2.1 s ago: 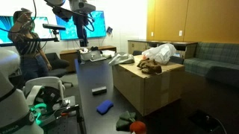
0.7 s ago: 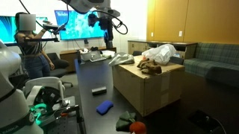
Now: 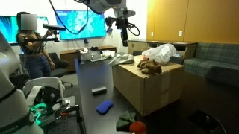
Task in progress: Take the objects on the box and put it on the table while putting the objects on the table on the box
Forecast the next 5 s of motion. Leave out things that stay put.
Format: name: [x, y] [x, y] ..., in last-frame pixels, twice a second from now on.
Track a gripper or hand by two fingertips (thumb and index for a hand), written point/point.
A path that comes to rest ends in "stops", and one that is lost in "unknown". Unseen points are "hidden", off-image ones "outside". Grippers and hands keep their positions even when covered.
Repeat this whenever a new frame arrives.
brown plush toy: [150, 66] [150, 66] [150, 66] [151, 67] [151, 68] [149, 69] [147, 70] [143, 77] [139, 83] [139, 86] [142, 87]
cardboard box: [148, 84] [148, 84] [148, 84] [148, 84] [148, 84] [148, 84] [148, 84] [149, 86] [153, 88] [155, 89] [155, 89]
white plastic bag: [159, 54] [159, 54] [159, 54] [159, 54] [159, 54] [159, 54] [159, 54] [162, 54] [166, 56] [168, 57] [168, 57]
human hand on the left: [49, 31]/[53, 32] [47, 34]/[50, 35] [42, 40]/[45, 42] [41, 41]/[44, 43] [37, 41]/[40, 42] [32, 37]/[35, 38] [24, 32]/[27, 32] [15, 24]/[20, 26] [13, 23]/[17, 24] [11, 20]/[15, 22] [7, 14]/[11, 16]
gripper: [127, 46]/[125, 46] [137, 53]/[138, 50] [142, 60]/[145, 57] [145, 66]/[149, 62] [146, 70]/[150, 67] [148, 69]/[149, 68] [146, 70]/[147, 70] [142, 77]/[143, 76] [137, 83]/[139, 82] [138, 82]/[140, 81] [141, 83]/[143, 82]

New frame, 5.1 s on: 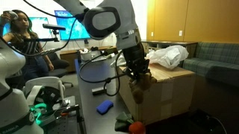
brown plush toy: [142, 87] [130, 98] [119, 109] [114, 118] [122, 130] hidden hidden hidden [134, 127] [133, 126] [133, 125]
red plush radish with green leaves: [130, 125] [130, 125] [130, 125] [130, 125] [131, 125] hidden hidden hidden [137, 127] stops
human hand on the left: [6, 13]/[11, 15] [6, 21]/[10, 23] [7, 30]/[11, 32] [9, 33]/[13, 35] outside outside outside outside outside outside [12, 30]/[16, 32]
gripper: [141, 85]/[143, 83] [131, 98]/[133, 97] [120, 106]/[122, 105] [115, 113]/[117, 113] [122, 127]/[125, 126] outside outside [132, 132]/[150, 128] [121, 122]/[138, 117] [107, 115]/[122, 109] [101, 105]/[114, 99]

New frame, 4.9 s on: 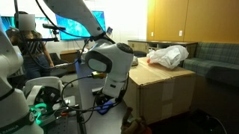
human hand on the left: [10, 29]/[14, 31] [16, 34]/[20, 35] [17, 35]/[22, 37] [18, 36]/[22, 38] [19, 37]/[23, 39] outside outside outside outside outside outside
gripper: [102, 108]/[115, 103] [100, 99]/[111, 93] [99, 96]/[109, 91] [100, 100]/[111, 96] [102, 106]/[114, 103] [107, 103]/[119, 100] [109, 107]/[122, 104] [110, 112]/[123, 110] [112, 115]/[126, 114] [118, 121]/[132, 118] [124, 124]/[137, 121]

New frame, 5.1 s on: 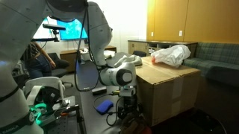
red plush radish with green leaves: [137, 127] [139, 127] [140, 126] [138, 115] [138, 97] [141, 80] [145, 63] [150, 54] [153, 55] [153, 62] [152, 66]
human hand on the left: outside outside outside outside [28, 24]/[33, 26] [36, 25]/[40, 26] [44, 25]/[48, 27] [47, 26]/[51, 28] [48, 30]/[52, 32] [48, 34]/[51, 36] [44, 31]/[48, 33]
gripper: [124, 125]/[137, 121] [129, 126]/[137, 123] [132, 125]/[134, 124] [132, 110]/[132, 110] [131, 90]/[131, 90] [131, 70]/[131, 70] [136, 55]/[136, 55] [145, 48]/[145, 48] [145, 47]/[145, 47] [145, 58]/[145, 58] [144, 65]/[144, 65]

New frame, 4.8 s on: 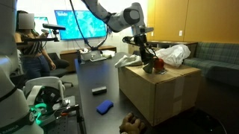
red plush radish with green leaves: [153, 65] [151, 66] [147, 67] stops
human hand on the left: [44, 32]/[48, 34] [43, 29]/[47, 31] [41, 27]/[45, 29] [35, 28]/[39, 30] [27, 29]/[32, 31] [21, 30]/[25, 32] [15, 32]/[19, 34] [11, 37]/[16, 39] outside outside outside
human hand on the right: [52, 69]/[53, 70] [53, 69]/[54, 70] [53, 68]/[55, 70] [53, 68]/[55, 70] [53, 68]/[55, 70] [53, 68]/[55, 69] [49, 68]/[51, 70] [45, 69]/[47, 71] [44, 68]/[46, 70] stops
gripper: [145, 63]/[145, 63] [141, 66]/[141, 66] [138, 61]/[137, 61] [132, 54]/[130, 55] [121, 65]/[118, 64] [112, 77]/[109, 73] [106, 86]/[104, 80] [105, 95]/[100, 88] [107, 103]/[101, 96] [108, 111]/[102, 103] [109, 113]/[103, 105]

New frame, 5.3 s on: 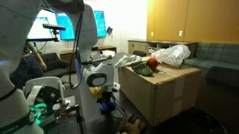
blue sponge: [107, 106] [108, 105] [109, 99] [107, 84] [110, 70] [114, 58] [120, 47] [129, 47] [135, 50] [139, 54] [140, 54]
human hand on the left: outside outside outside [28, 26]/[32, 27] [34, 27]/[38, 28] [42, 28]/[46, 30] [49, 30]/[53, 31] [50, 33]/[54, 34] [51, 35]/[54, 37] stops
human hand on the right: [43, 70]/[44, 71] [43, 70]/[45, 71] [43, 70]/[45, 71] [44, 69]/[46, 71] [47, 69]/[49, 70] [50, 68]/[52, 69] [53, 67]/[55, 69] [54, 67]/[56, 69] [53, 68]/[54, 69] stops
gripper: [108, 112]/[104, 106] [107, 111]/[106, 110] [107, 106]/[107, 106] [104, 92]/[104, 92] [104, 76]/[104, 76] [110, 63]/[110, 63] [120, 54]/[120, 54] [129, 54]/[129, 54] [134, 57]/[134, 57] [138, 61]/[138, 61] [139, 61]/[138, 60]

